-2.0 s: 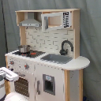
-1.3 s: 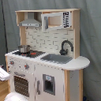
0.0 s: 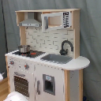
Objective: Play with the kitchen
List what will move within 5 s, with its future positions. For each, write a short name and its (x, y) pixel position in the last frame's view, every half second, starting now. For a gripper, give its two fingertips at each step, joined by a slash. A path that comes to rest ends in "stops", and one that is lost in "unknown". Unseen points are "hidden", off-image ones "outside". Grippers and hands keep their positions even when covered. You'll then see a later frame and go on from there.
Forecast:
white robot gripper: (0, 66)/(4, 73) (0, 66)/(5, 74) (1, 65)/(5, 74) (2, 63)/(6, 73) (5, 61)/(9, 71) (7, 60)/(10, 70) (8, 59)/(10, 68) (9, 60)/(12, 68) (11, 59)/(14, 66) (11, 60)/(13, 65) (11, 60)/(13, 65)

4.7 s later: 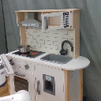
white robot gripper: (12, 60)/(13, 65) (11, 60)/(13, 64) (11, 60)/(13, 64) (10, 61)/(13, 64) (10, 61)/(13, 63) (10, 62)/(13, 63) (10, 62)/(14, 62) (10, 63)/(14, 62) (9, 62)/(14, 63) (7, 62)/(14, 64) (6, 61)/(13, 65)

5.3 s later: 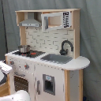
white robot gripper: (5, 61)/(12, 65) (3, 60)/(11, 65) (0, 60)/(8, 65) (0, 62)/(5, 67) (0, 65)/(4, 71) (0, 68)/(3, 74) (0, 71)/(2, 78) (0, 72)/(2, 80) (0, 72)/(3, 81) (1, 73)/(4, 83) (4, 73)/(6, 83)

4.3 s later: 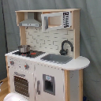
white robot gripper: (0, 73)/(3, 83) (3, 73)/(6, 83) (6, 73)/(8, 83) (9, 74)/(11, 83) (13, 74)/(14, 83) (15, 74)/(16, 83) (18, 74)/(18, 84) (19, 73)/(20, 83) (20, 72)/(21, 83) (22, 72)/(22, 83) (23, 73)/(23, 81)

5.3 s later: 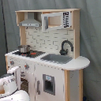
white oven door with window and grey handle: (22, 86) (21, 86) (19, 87) (17, 87) (16, 87) (15, 88) (13, 88) (11, 88) stops
white robot gripper: (23, 73)/(23, 79) (22, 75)/(22, 78) (19, 77)/(19, 79) (17, 77)/(17, 79) (15, 77)/(15, 79) (13, 78)/(13, 80) (11, 78)/(11, 80) (9, 78)/(9, 81) (8, 77)/(8, 81) (8, 77)/(8, 81) outside

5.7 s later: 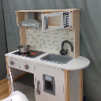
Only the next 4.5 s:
white robot gripper: outside outside outside outside outside outside outside (5, 54)/(3, 64) (7, 56)/(5, 65) (11, 58)/(8, 67)

